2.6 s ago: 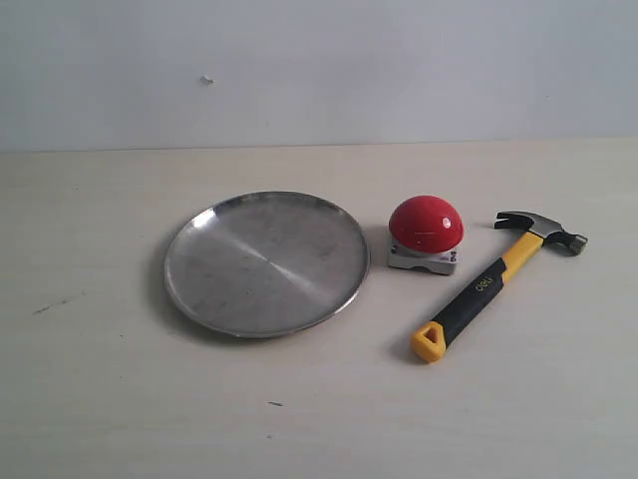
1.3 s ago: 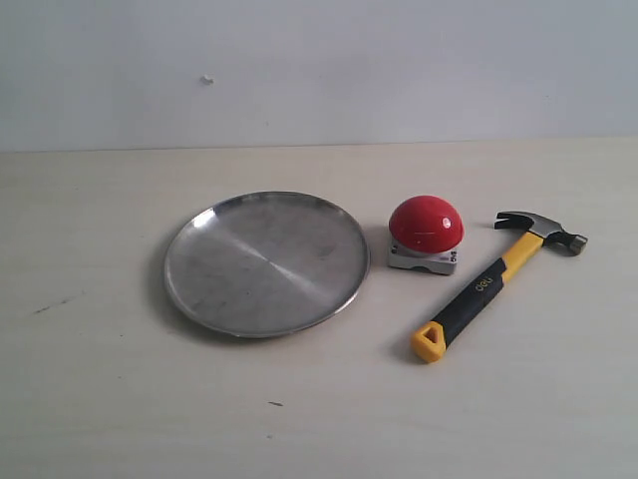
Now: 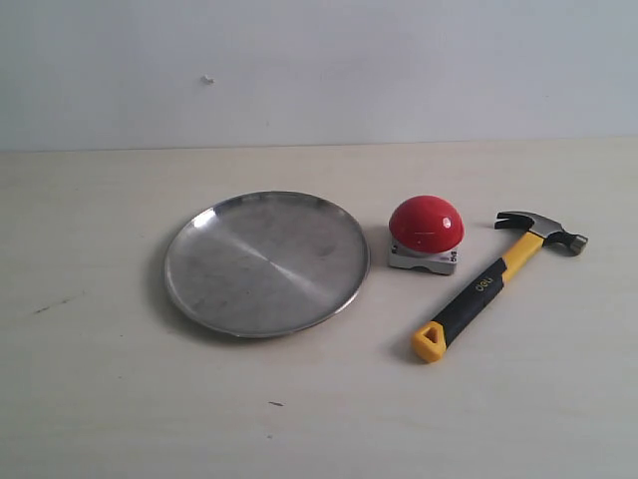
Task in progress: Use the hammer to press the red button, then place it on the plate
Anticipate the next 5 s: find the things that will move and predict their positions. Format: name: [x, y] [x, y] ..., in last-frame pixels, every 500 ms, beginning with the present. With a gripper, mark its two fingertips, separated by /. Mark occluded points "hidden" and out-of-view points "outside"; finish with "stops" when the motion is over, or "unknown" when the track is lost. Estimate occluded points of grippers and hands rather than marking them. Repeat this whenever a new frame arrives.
robot's right gripper: outside outside outside [569, 70]/[569, 70] [519, 239]/[519, 239] [503, 243]/[503, 243] [443, 208]/[444, 208] [490, 221]/[491, 221] [542, 243]/[542, 243] [523, 234]/[528, 237] [500, 208]/[538, 236]

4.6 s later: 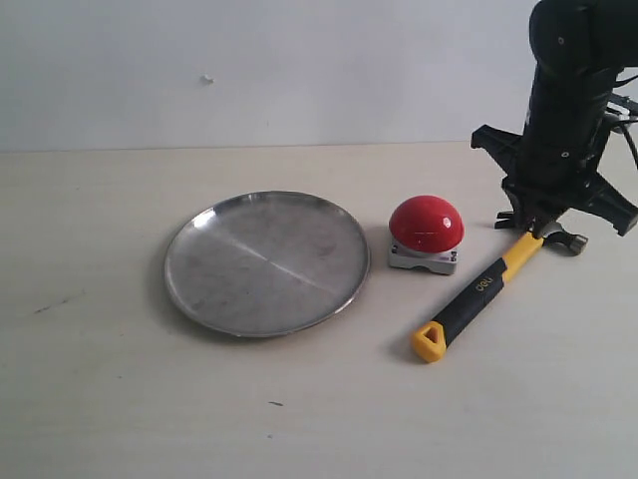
robot's right gripper: [522, 228]/[538, 239] [500, 207]/[538, 235] [510, 222]/[546, 252] [506, 231]/[542, 257] [522, 231]/[559, 257] [508, 240]/[543, 266] [512, 243]/[547, 270] [513, 243]/[545, 266] [518, 248]/[540, 263] stops

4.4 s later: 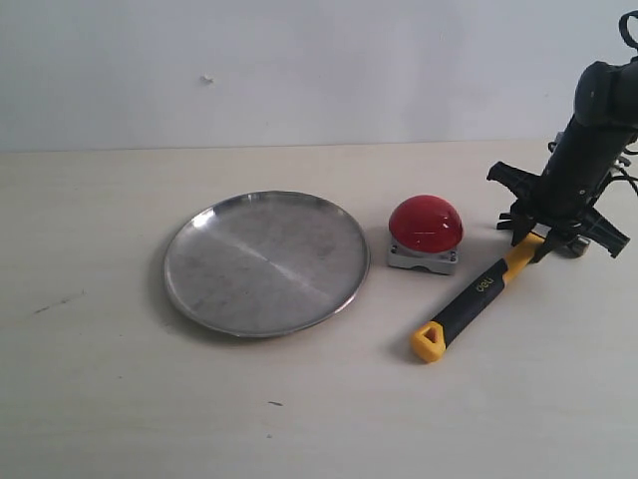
yellow and black claw hammer: [494, 281] [495, 281] [516, 290] [559, 302] [579, 300] [570, 295] [539, 279] [390, 276] [314, 286] [264, 315] [255, 317]
robot's right gripper: [518, 248]/[540, 263] [518, 248]/[540, 263] [523, 246]/[546, 259] [523, 251]/[548, 254] [534, 233]/[560, 233] [537, 225]/[563, 225] [503, 194]/[526, 197] [402, 178]/[414, 191] [353, 189]/[362, 205] [276, 212]/[288, 225] [274, 208]/[287, 222]

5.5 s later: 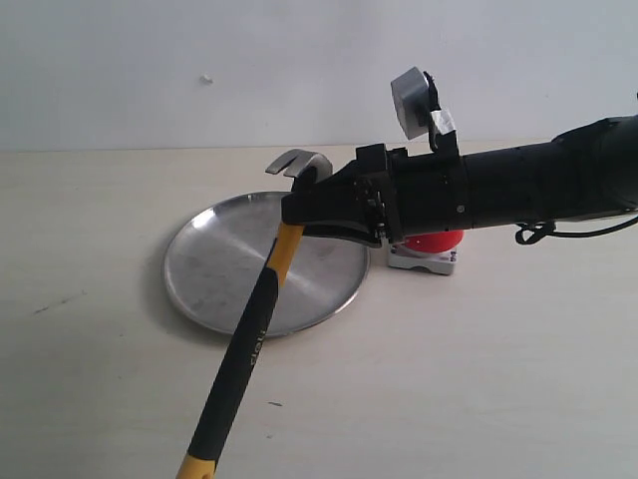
yellow and black claw hammer: [255, 315] [257, 315] [259, 314] [259, 299] [264, 294] [263, 294] [265, 291] [267, 287] [263, 258] [266, 254] [265, 252]
robot's left gripper: outside outside [146, 274]/[173, 302] [200, 285]/[231, 327] [217, 301]/[251, 336] [254, 317]/[288, 347] [258, 324]/[294, 348] [255, 316]/[293, 339] [248, 306]/[287, 327] [259, 312]/[276, 322] [258, 309]/[278, 321]
robot's right gripper: [274, 207]/[287, 220] [277, 209]/[290, 221] [283, 210]/[298, 223] [285, 195]/[301, 210] [289, 193]/[305, 208] [290, 193]/[306, 208] [290, 193]/[306, 208] [291, 193]/[308, 208] [295, 166]/[312, 182] stops

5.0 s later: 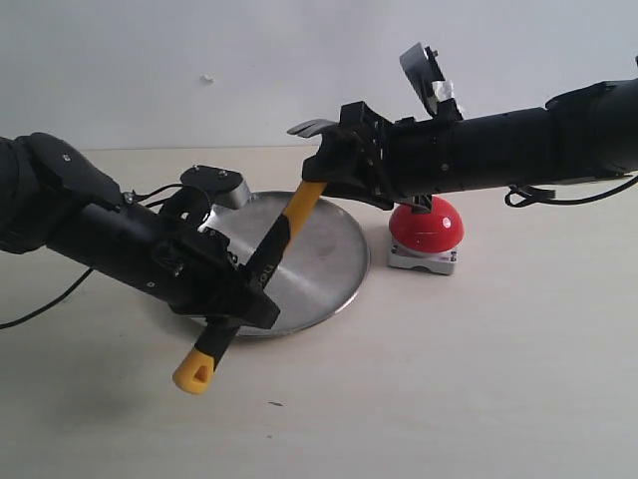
yellow and black claw hammer: [265, 252] [266, 265] [265, 267] [246, 234] [215, 184] [245, 180] [286, 181] [305, 161] [322, 166] [343, 158] [339, 146]
robot's left gripper: [258, 309]/[278, 321] [261, 311]/[277, 321] [253, 301]/[269, 309] [249, 252]/[267, 261] [204, 217]/[225, 224] [251, 222]/[275, 231] [256, 237]/[283, 249] [278, 199]/[305, 212] [303, 199]/[329, 214] [327, 221]/[353, 234] [318, 205]/[344, 218]
robot's right gripper: [299, 167]/[317, 183] [300, 166]/[320, 184] [304, 148]/[327, 168] [527, 103]/[527, 103] outside outside outside outside stops

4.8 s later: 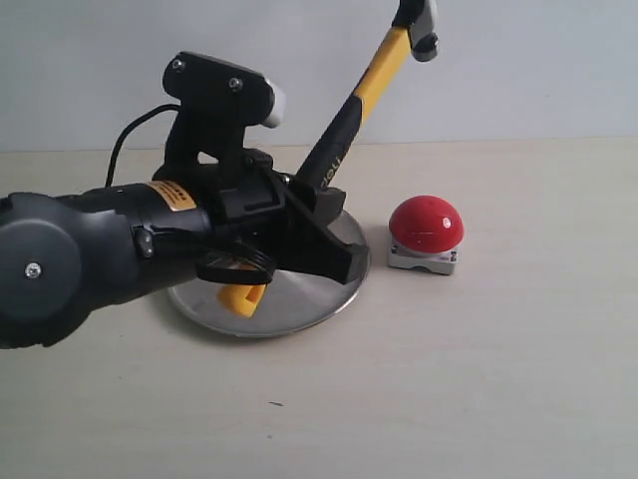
yellow and black claw hammer: [336, 145] [343, 147] [364, 186] [382, 200] [370, 179] [351, 152] [333, 124] [229, 102] [251, 139] [309, 190] [356, 232]
robot's left gripper: [319, 192]/[345, 205] [309, 172]/[338, 184] [350, 247]/[376, 260] [367, 232]/[392, 239] [350, 204]/[374, 214] [328, 262]/[340, 286] [307, 161]/[329, 176] [198, 141]/[222, 152] [303, 192]/[326, 202] [321, 250]/[344, 259] [342, 262]/[365, 272]

